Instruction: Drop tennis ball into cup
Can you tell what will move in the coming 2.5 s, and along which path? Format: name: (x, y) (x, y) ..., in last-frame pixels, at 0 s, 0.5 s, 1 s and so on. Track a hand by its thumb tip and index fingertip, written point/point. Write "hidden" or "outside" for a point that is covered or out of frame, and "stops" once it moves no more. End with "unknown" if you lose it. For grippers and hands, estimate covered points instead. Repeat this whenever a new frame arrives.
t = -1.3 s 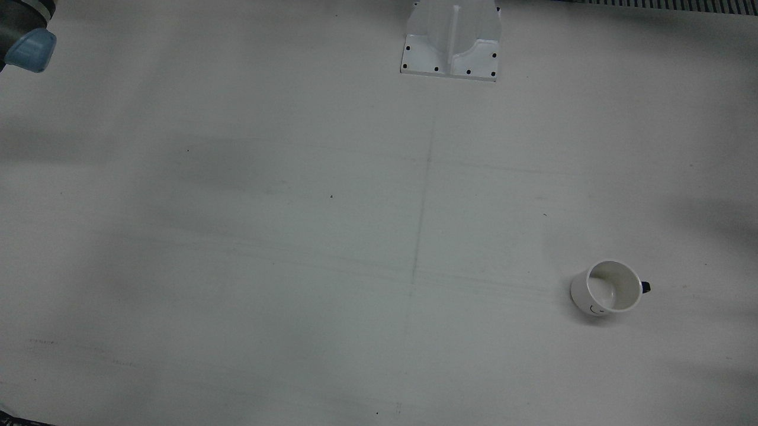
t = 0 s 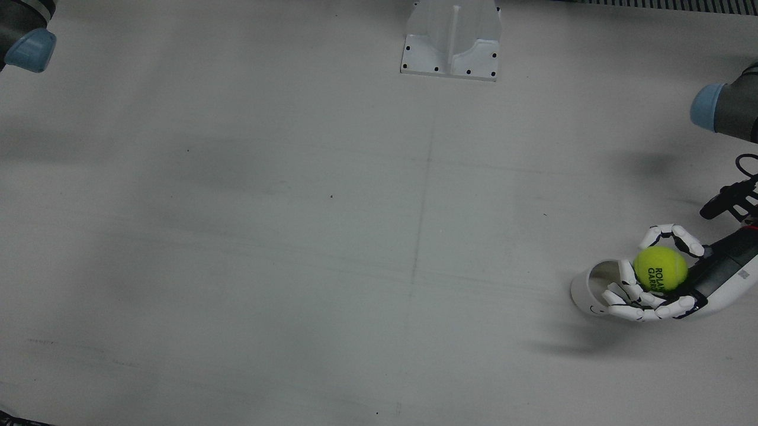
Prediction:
yellow tennis ball: (660, 270) (657, 271) (653, 273) (649, 275) (631, 282) (611, 290)
five-fingered robot hand: (642, 246)/(623, 262) (637, 250)/(610, 273) (633, 253)/(601, 283) (628, 255)/(597, 289) (640, 267)/(614, 302) (658, 281)/(636, 318)

